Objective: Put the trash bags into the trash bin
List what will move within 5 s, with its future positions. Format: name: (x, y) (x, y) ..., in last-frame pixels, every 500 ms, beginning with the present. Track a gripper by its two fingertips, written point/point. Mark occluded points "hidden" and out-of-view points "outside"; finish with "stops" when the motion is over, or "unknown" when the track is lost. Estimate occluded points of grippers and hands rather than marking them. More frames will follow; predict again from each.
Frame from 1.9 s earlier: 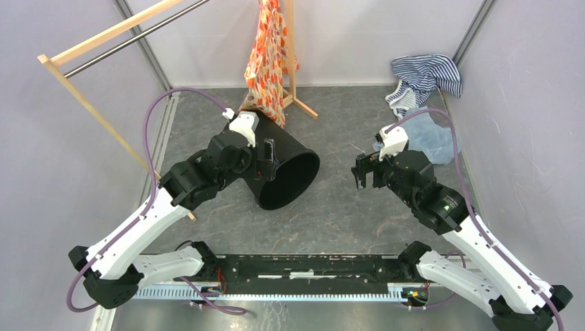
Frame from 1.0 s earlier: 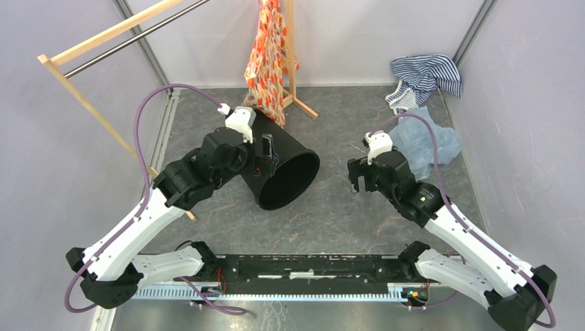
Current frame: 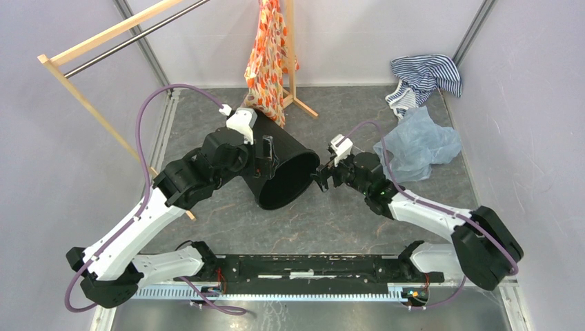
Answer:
black trash bin: (274, 160) (273, 157) (291, 144) (333, 113) (347, 94) (349, 84) (353, 78) (357, 77) stops
orange floral cloth on hanger: (269, 60) (269, 60) (279, 57) (281, 67) (271, 75) stops
robot's left gripper: (249, 155)/(277, 160) (249, 155)/(277, 160) (248, 147)/(276, 152) (263, 157)/(289, 165) (270, 155)/(296, 163) (268, 155)/(294, 163) (266, 154)/(293, 162) (266, 154)/(293, 162) (266, 154)/(293, 161) (265, 154)/(292, 161) (267, 165)/(293, 173)
robot's right gripper: (312, 174)/(330, 159) (301, 158)/(310, 150) (315, 144)/(316, 144) (363, 121)/(364, 120) (385, 104)/(385, 104) (373, 100)/(381, 102) (369, 88)/(383, 92) (368, 86)/(388, 91) (370, 81)/(393, 85) (385, 100)/(411, 104) (390, 156)/(415, 160)

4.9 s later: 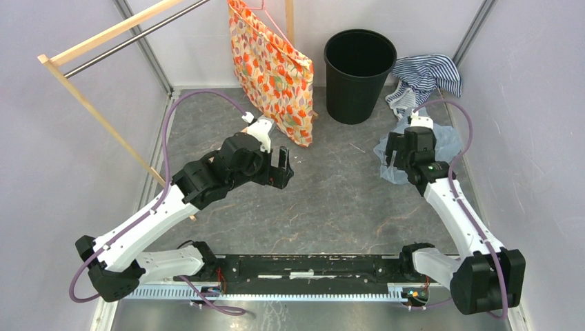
translucent blue plastic bag: (418, 146) (404, 152) (380, 161) (342, 174) (332, 176) (321, 180) (317, 182) (325, 180) (331, 179) (333, 183) (335, 186)
robot's left gripper: (267, 164)/(292, 172) (267, 178)/(291, 185) (268, 182)/(292, 186) (277, 192)/(296, 189) (291, 193)/(305, 185) (297, 188)/(298, 188) (281, 192)/(281, 192) (297, 186)/(297, 186) (299, 185)/(299, 185) (286, 170)/(301, 163) (283, 197)/(294, 193)
robot's right gripper: (390, 156)/(415, 160) (390, 161)/(404, 163) (353, 167)/(353, 167) (324, 186)/(324, 186) (315, 190)/(315, 190) (312, 196)/(312, 196) (308, 185)/(325, 176) (285, 209)/(298, 194) (290, 200)/(301, 191) (316, 182)/(316, 182) (338, 184)/(338, 184)

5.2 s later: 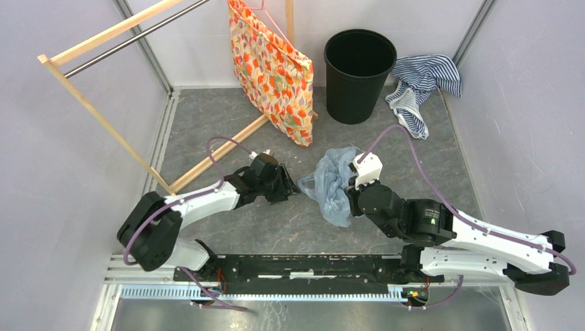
translucent blue plastic bag: (336, 185) (340, 184) (342, 184) (336, 183) (322, 183) (315, 186) (317, 181) (324, 125) (339, 153) (327, 166) (326, 181)
robot's left gripper: (288, 197)/(299, 192) (300, 191)/(311, 185) (312, 186)/(316, 184) (299, 133)/(299, 133) (267, 179)/(267, 179) (264, 181)/(264, 181) (263, 180)/(263, 180) (286, 91)/(286, 91) (292, 212)/(292, 212) (283, 182)/(283, 182) (267, 196)/(281, 195)
robot's right gripper: (345, 189)/(345, 189) (350, 193)/(350, 193) (351, 194)/(351, 194) (373, 173)/(373, 173) (344, 214)/(361, 207) (342, 212)/(365, 204) (353, 206)/(375, 204) (366, 99)/(366, 99) (355, 210)/(355, 210) (364, 157)/(364, 157) (366, 165)/(366, 165)

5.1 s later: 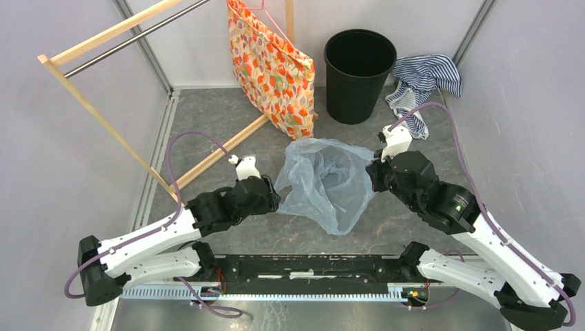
translucent blue plastic bag: (326, 184) (332, 185) (335, 185) (341, 184) (339, 183) (338, 184) (347, 188) (351, 184) (349, 176) (339, 165) (337, 165)
robot's left gripper: (265, 199)/(279, 197) (269, 210)/(282, 207) (284, 207)/(301, 205) (295, 200)/(301, 199) (280, 184)/(280, 184) (279, 185)/(284, 184) (291, 204)/(304, 202) (299, 212)/(310, 205) (313, 215)/(322, 207) (310, 216)/(318, 207) (300, 207)/(306, 196)
robot's right gripper: (367, 167)/(367, 167) (368, 172)/(368, 172) (368, 175)/(368, 175) (371, 176)/(371, 176) (380, 171)/(380, 171) (377, 168)/(377, 168) (373, 163)/(373, 163) (367, 143)/(367, 143) (357, 132)/(357, 132) (353, 123)/(353, 123) (351, 123)/(351, 123)

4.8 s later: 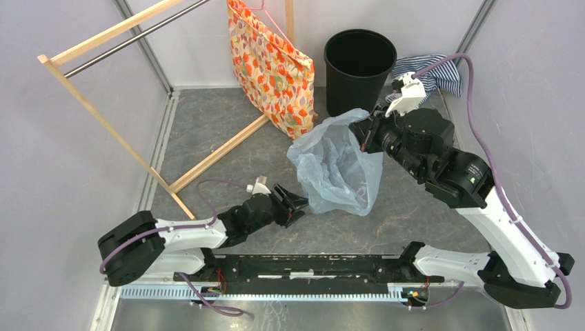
translucent blue plastic bag: (337, 165) (337, 165) (336, 165) (336, 165) (339, 171) (335, 161) (391, 93) (347, 169) (364, 125) (375, 109) (373, 96)
robot's left gripper: (304, 211)/(311, 200) (300, 207)/(306, 195) (308, 203)/(314, 192) (315, 202)/(318, 192) (306, 194)/(306, 194) (279, 155)/(279, 155) (300, 103)/(300, 103) (301, 177)/(301, 177) (310, 178)/(310, 178) (299, 122)/(299, 122) (306, 178)/(306, 178)
robot's right gripper: (352, 123)/(352, 123) (349, 122)/(349, 122) (348, 122)/(348, 122) (348, 122)/(348, 122) (363, 134)/(363, 134) (371, 161)/(371, 161) (421, 114)/(421, 114) (374, 143)/(374, 143) (352, 184)/(352, 184) (418, 104)/(418, 104) (363, 178)/(363, 178)

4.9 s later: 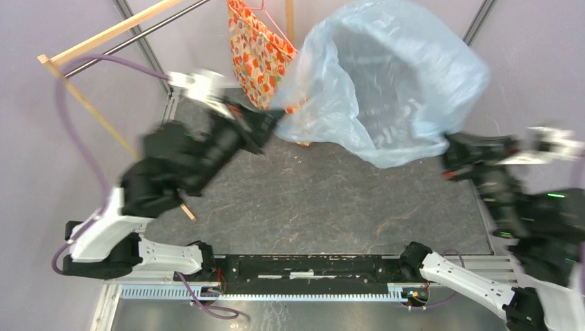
black trash bin: (357, 75) (357, 75) (357, 75) (357, 75) (357, 75) (357, 75) (357, 75) (357, 75) (354, 77) (359, 90) (366, 123)
translucent blue plastic bag: (380, 82) (326, 182) (318, 188) (299, 181) (270, 175) (252, 176) (250, 181) (255, 183) (259, 184) (258, 182) (252, 173)
robot's left gripper: (290, 112)/(290, 112) (278, 209)/(278, 209) (267, 176)/(267, 176) (253, 164)/(253, 164) (227, 146)/(227, 146) (232, 143)/(232, 143) (231, 144)/(231, 144) (229, 141)/(229, 141) (230, 141)/(230, 141) (228, 141)/(228, 141) (223, 130)/(223, 130)
robot's right gripper: (425, 122)/(425, 122) (374, 197)/(374, 197) (380, 175)/(380, 175) (367, 174)/(387, 167) (330, 133)/(360, 122) (367, 79)/(396, 80) (383, 58)/(405, 65) (381, 66)/(398, 72) (383, 68)/(391, 71) (389, 73)/(390, 73) (404, 107)/(406, 107)

